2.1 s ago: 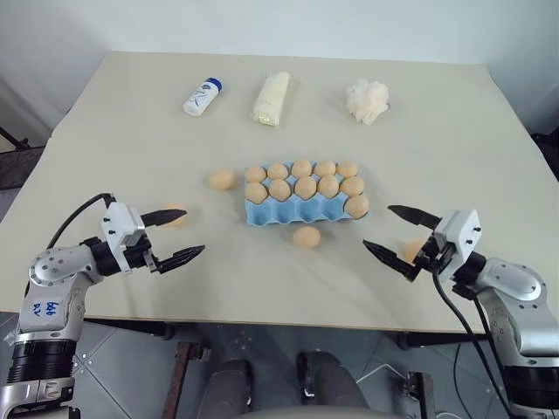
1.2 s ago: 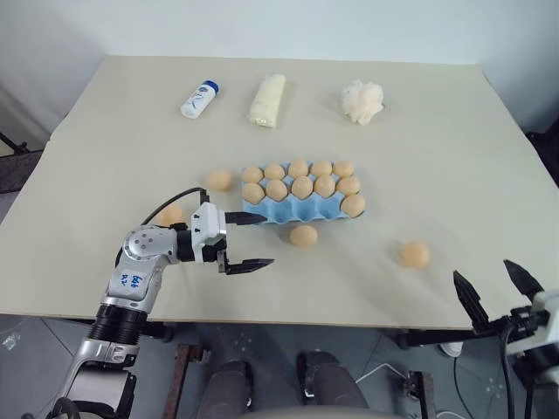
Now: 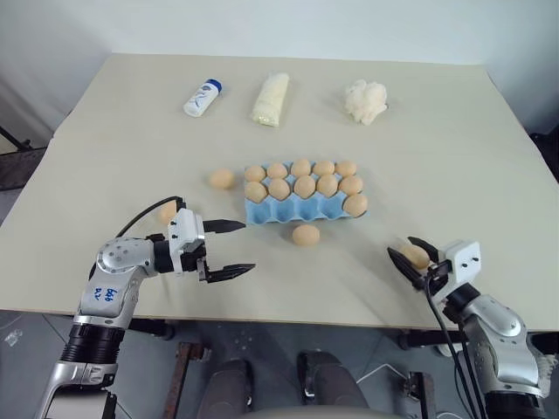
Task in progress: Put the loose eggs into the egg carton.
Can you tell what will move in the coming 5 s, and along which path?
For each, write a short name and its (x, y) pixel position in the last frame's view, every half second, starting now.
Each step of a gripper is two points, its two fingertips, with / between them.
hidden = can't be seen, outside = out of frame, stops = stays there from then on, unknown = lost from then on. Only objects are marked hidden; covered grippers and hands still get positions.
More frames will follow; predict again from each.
brown egg: (415, 256) (353, 210) (330, 206) (331, 206) (329, 208) (327, 210) (326, 211) (325, 206) (325, 206) (326, 206) (330, 209)
brown egg: (304, 236) (304, 236) (304, 236) (306, 235) (304, 238) (302, 242) (300, 245) (299, 249) (298, 240) (298, 208) (304, 209)
left gripper: (246, 225)/(256, 265) (235, 224)/(250, 260) (226, 225)/(242, 261) (194, 220)/(212, 253) (198, 219)/(217, 252) (203, 217)/(221, 250) (206, 216)/(225, 249) (208, 216)/(226, 249) (209, 216)/(228, 248) (205, 219)/(224, 251) (189, 226)/(210, 256)
right gripper: (408, 237)/(388, 247) (344, 190)/(326, 207) (350, 187)/(323, 216) (411, 245)/(388, 279) (368, 238)/(349, 271) (325, 232)/(311, 262) (291, 227)/(281, 257) (292, 231)/(285, 261) (291, 228)/(285, 251) (295, 197)/(287, 220) (318, 200)/(305, 240)

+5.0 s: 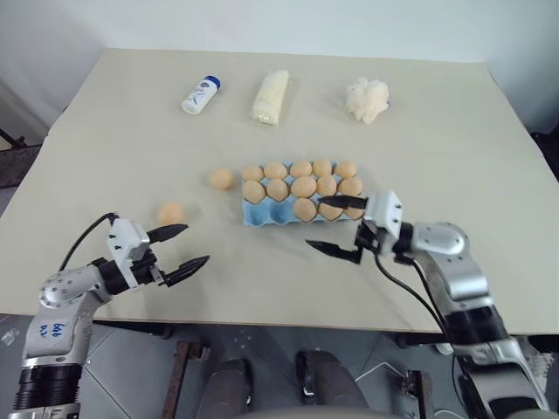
brown egg: (172, 213) (172, 213) (176, 211) (213, 207) (274, 202) (286, 206) stops
brown egg: (222, 179) (222, 179) (226, 178) (226, 178) (225, 178) (226, 177) (230, 177) (228, 177) (227, 177) (236, 179) (254, 194)
left gripper: (189, 226)/(210, 256) (110, 230)/(146, 244) (158, 192)/(190, 207) (213, 194)/(229, 207) (275, 184)/(289, 206) (235, 191)/(255, 215) (172, 195)/(200, 214) (198, 174)/(225, 190) (217, 164)/(241, 176) (235, 169)/(251, 181) (257, 178)/(269, 201)
right gripper: (318, 200)/(305, 240) (352, 237)/(338, 276) (349, 230)/(335, 270) (346, 230)/(330, 269) (348, 231)/(329, 269) (349, 229)/(329, 267) (348, 228)/(329, 266) (348, 228)/(329, 265) (350, 227)/(329, 264) (350, 224)/(328, 261) (347, 222)/(326, 259)

